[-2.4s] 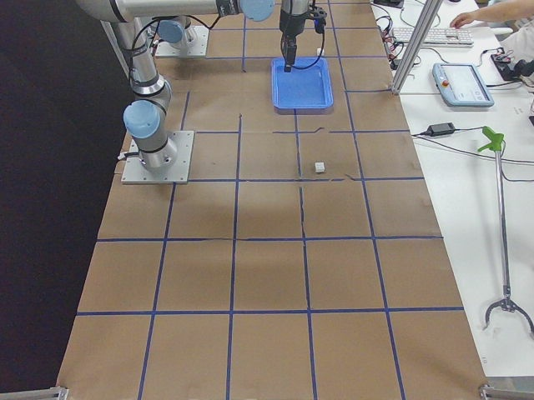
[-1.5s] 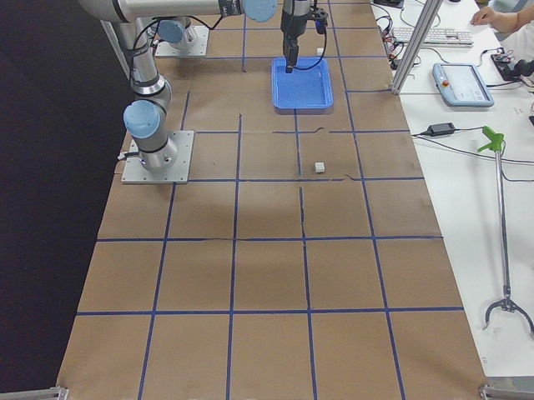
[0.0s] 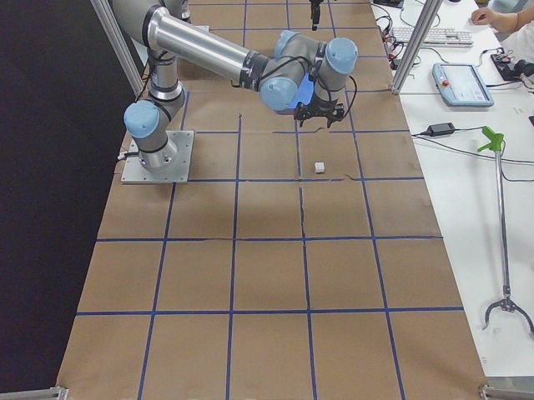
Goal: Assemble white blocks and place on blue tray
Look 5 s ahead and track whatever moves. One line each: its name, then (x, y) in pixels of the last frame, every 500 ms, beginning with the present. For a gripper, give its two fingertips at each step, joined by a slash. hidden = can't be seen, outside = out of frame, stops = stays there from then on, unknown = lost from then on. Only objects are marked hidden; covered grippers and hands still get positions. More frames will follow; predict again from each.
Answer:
left gripper: (329, 127)/(300, 127) (332, 154)/(306, 154) (330, 160)/(308, 160) (329, 165)/(310, 165) (326, 168)/(313, 168) (324, 168)/(315, 168) (322, 155)/(314, 155) (321, 141)/(313, 141) (320, 127)/(311, 126) stops
right gripper: (315, 31)/(315, 24) (319, 44)/(319, 37) (319, 48)/(320, 42) (319, 52)/(320, 47) (319, 51)/(320, 46) (318, 48)/(320, 43) (311, 56)/(315, 52) (304, 66)/(309, 63) (297, 75)/(304, 74) stops

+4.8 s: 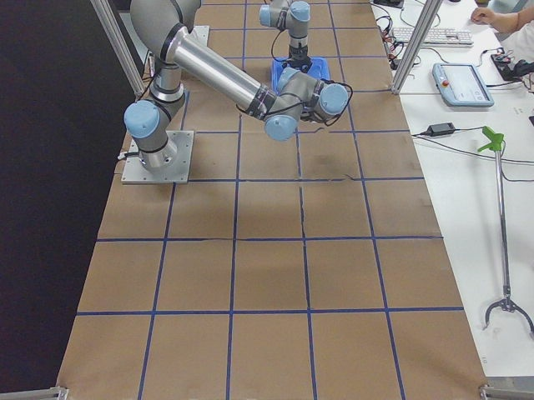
left gripper: (318, 125)/(310, 124) (318, 123)/(309, 122) (317, 121)/(309, 120) (314, 108)/(306, 107) (310, 90)/(302, 88) (305, 88)/(298, 87) (303, 87)/(296, 85) stops
right gripper: (294, 81)/(301, 80) (292, 70)/(303, 68) (291, 58)/(305, 56) (286, 38)/(302, 36) (280, 13)/(296, 10) outside outside outside outside outside outside

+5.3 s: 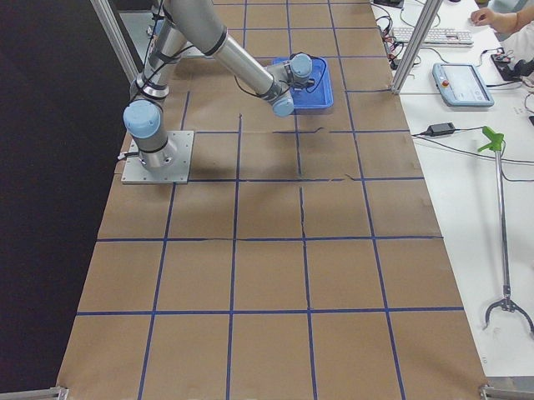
left gripper: (301, 84)/(294, 82) (301, 84)/(294, 82) (301, 84)/(294, 82) (301, 84)/(294, 82) (303, 84)/(293, 82) (310, 85)/(291, 80) (315, 85)/(296, 77) (319, 86)/(302, 74) (313, 85)/(302, 72) (299, 83)/(297, 70) (294, 76)/(294, 65)

